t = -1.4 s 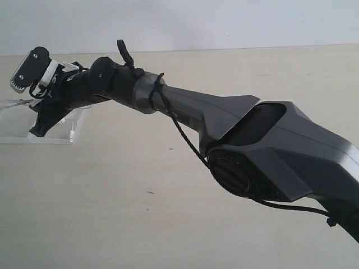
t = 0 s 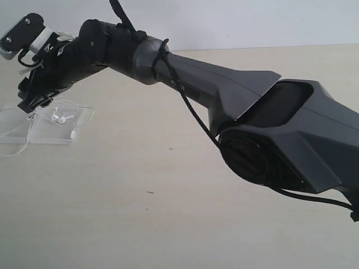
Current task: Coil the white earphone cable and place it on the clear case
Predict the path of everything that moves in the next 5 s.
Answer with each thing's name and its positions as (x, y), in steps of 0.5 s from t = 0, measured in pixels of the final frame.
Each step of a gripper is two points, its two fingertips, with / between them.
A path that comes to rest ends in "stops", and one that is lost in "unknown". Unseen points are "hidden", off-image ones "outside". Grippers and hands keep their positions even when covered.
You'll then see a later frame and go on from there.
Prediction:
robot's right gripper: (43, 131)/(65, 109) (68, 129)/(78, 122) (74, 76)/(75, 76) (67, 27)/(67, 27) (74, 48)/(74, 48) (132, 53)/(132, 53) (238, 156)/(238, 156) (253, 142)/(253, 142) (334, 96)/(334, 95) outside outside

